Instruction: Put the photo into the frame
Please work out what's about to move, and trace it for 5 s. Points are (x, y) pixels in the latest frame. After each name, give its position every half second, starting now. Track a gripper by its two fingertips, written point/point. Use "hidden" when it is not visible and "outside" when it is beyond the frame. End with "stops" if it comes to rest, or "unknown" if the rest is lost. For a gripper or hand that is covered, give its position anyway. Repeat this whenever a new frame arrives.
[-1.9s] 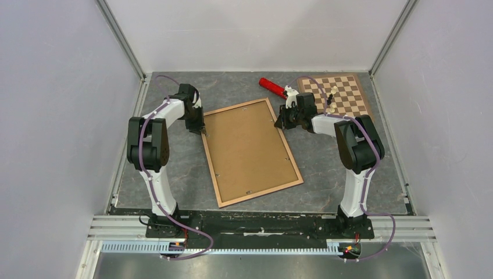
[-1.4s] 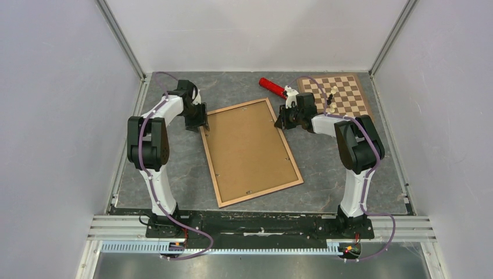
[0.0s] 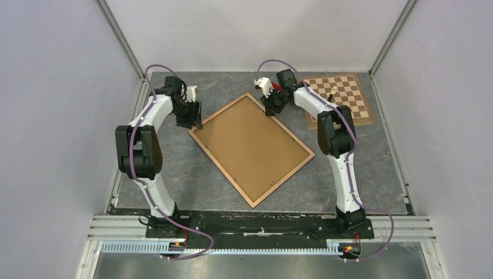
wooden picture frame: (250, 143) (252, 153) (250, 160) stops
robot's left gripper: (193, 128)/(202, 128) (190, 129)/(201, 129) (185, 130)/(199, 132) (199, 134)/(213, 136) (202, 134)/(216, 136) (204, 134)/(217, 136) (207, 134)/(216, 136) (209, 134)/(215, 135) (209, 135)/(212, 135) (209, 135)/(213, 136) (203, 130)/(213, 131)
robot's right gripper: (267, 114)/(269, 112) (259, 121)/(260, 118) (253, 128)/(253, 124) stops

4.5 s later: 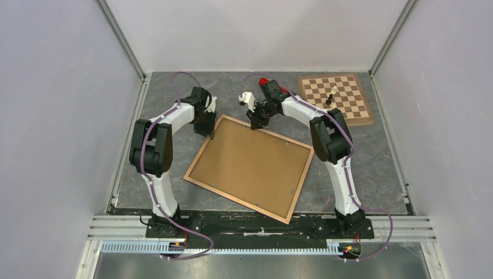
wooden picture frame: (252, 163) (253, 163) (253, 163) (253, 163) (253, 163) (253, 163) (247, 160) (239, 156) (234, 153) stops
robot's left gripper: (206, 135)/(213, 136) (203, 128)/(213, 129) (208, 126)/(218, 127) (213, 127)/(218, 128) (215, 127)/(218, 128) (215, 128)/(218, 128) (211, 129)/(214, 129) (187, 136)/(189, 135) stops
robot's right gripper: (253, 128)/(253, 125) (254, 127)/(256, 122) (255, 119)/(259, 110) (270, 134)/(275, 125) (278, 139)/(283, 130) (278, 141)/(283, 132) (282, 143)/(289, 134) (283, 142)/(292, 133) (282, 159)/(291, 149) (279, 163)/(287, 153) (280, 161)/(287, 154)

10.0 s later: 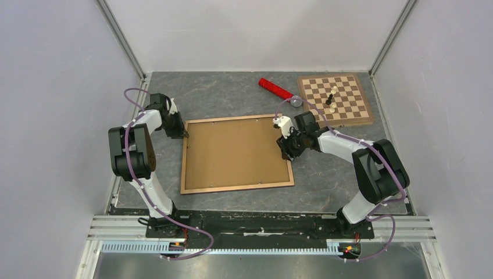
robot's left gripper: (186, 137)/(188, 136) (186, 137)/(188, 136) (186, 137)/(188, 136) (186, 137)/(188, 136) (185, 138)/(188, 137) (175, 123)/(188, 120) (215, 134)/(227, 143) (242, 168)/(248, 183) (245, 176)/(249, 191) (245, 178)/(247, 189) (244, 183)/(246, 193)
robot's right gripper: (283, 157)/(289, 150) (284, 157)/(289, 152) (285, 155)/(289, 150) (285, 154)/(289, 148) (279, 158)/(290, 143) (281, 148)/(295, 133) (293, 149)/(308, 136) (307, 146)/(324, 136) stops

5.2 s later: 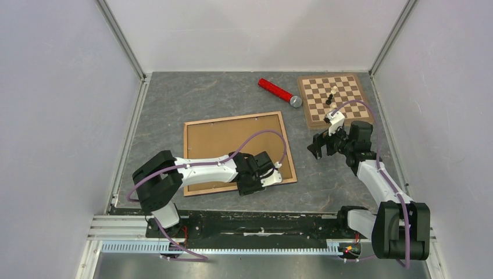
wooden picture frame: (236, 151) (236, 151) (236, 151) (237, 151) (241, 148) (243, 146) (244, 145) (246, 145) (247, 145) (247, 143) (241, 138)
robot's left gripper: (244, 182)/(246, 192) (244, 183)/(245, 189) (245, 185)/(245, 188) (245, 185)/(246, 188) (256, 175)/(256, 178) (256, 175)/(256, 177) (257, 173)/(258, 176) (255, 174)/(256, 176) (258, 174)/(259, 176) (258, 173)/(259, 175) (243, 136)/(248, 150)
robot's right gripper: (308, 147)/(324, 136) (308, 147)/(324, 136) (308, 147)/(325, 136) (308, 151)/(323, 136) (307, 159)/(316, 136) (300, 174)/(304, 150) (297, 176)/(300, 154) (294, 174)/(296, 155) (295, 168)/(297, 155) (296, 166)/(297, 160) (292, 162)/(292, 156)

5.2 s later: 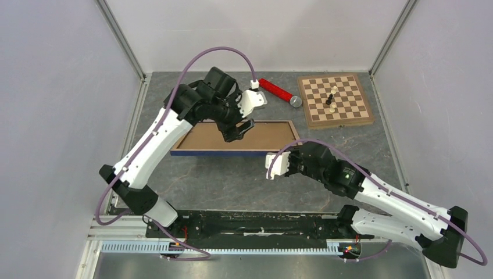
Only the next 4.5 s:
wooden picture frame: (239, 136) (236, 132) (235, 130) (235, 129) (235, 129) (236, 128) (236, 127) stops
robot's left gripper: (235, 119)/(242, 137) (228, 104)/(236, 128) (226, 108)/(232, 133) (226, 109)/(232, 134) (229, 110)/(232, 136) (237, 115)/(237, 140) (240, 111)/(239, 135) (244, 115)/(242, 135) (244, 114)/(242, 132) (244, 118)/(243, 125)
robot's right gripper: (284, 153)/(284, 147) (278, 146)/(278, 141) (280, 139)/(281, 133) (281, 136)/(282, 131) (281, 136)/(282, 130) (282, 134)/(283, 128) (284, 133)/(285, 128) stops

